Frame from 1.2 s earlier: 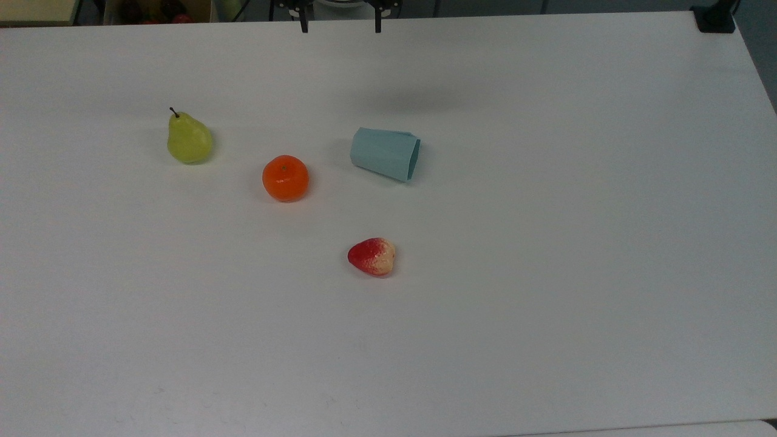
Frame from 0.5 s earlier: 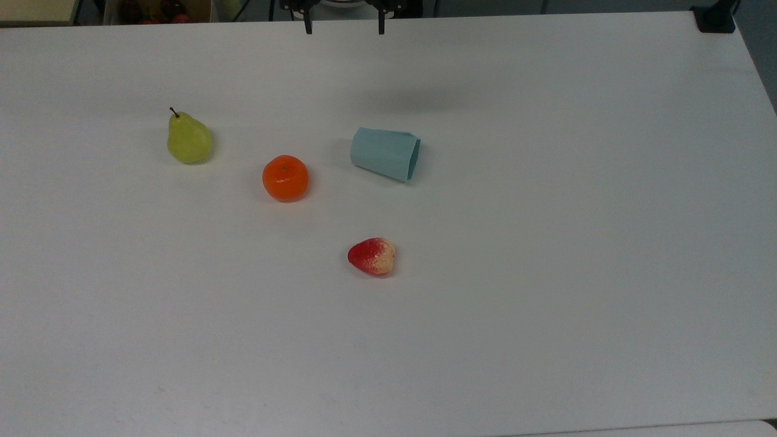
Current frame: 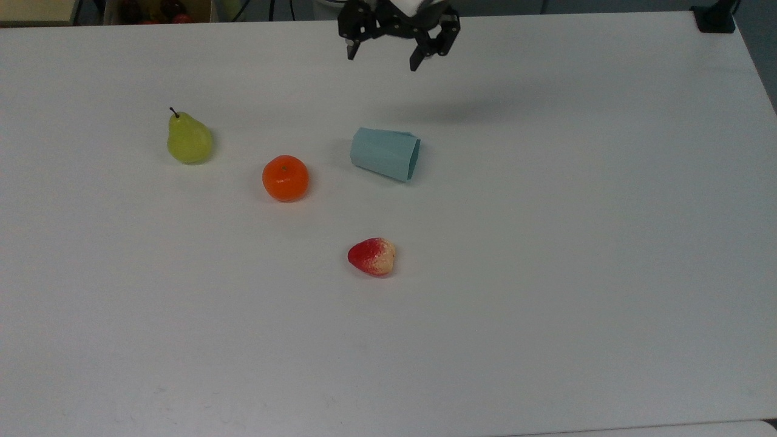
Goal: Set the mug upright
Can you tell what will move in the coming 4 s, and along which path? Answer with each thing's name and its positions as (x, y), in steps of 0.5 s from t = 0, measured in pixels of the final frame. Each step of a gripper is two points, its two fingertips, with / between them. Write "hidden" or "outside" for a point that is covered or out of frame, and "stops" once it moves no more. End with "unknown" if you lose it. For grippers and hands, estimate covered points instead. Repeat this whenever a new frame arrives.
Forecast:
teal faceted cup: (386, 154) (386, 154) (386, 154) (382, 151) (366, 139) (367, 133) (403, 154) (426, 158) (428, 156)
gripper: (353, 52)/(410, 64) (402, 91)/(446, 112) (400, 124)/(435, 148) (374, 134)/(396, 150) (364, 121)/(369, 124) (349, 113)/(353, 115) (379, 138)/(385, 139) (403, 153)/(408, 152) (378, 157)/(414, 144)

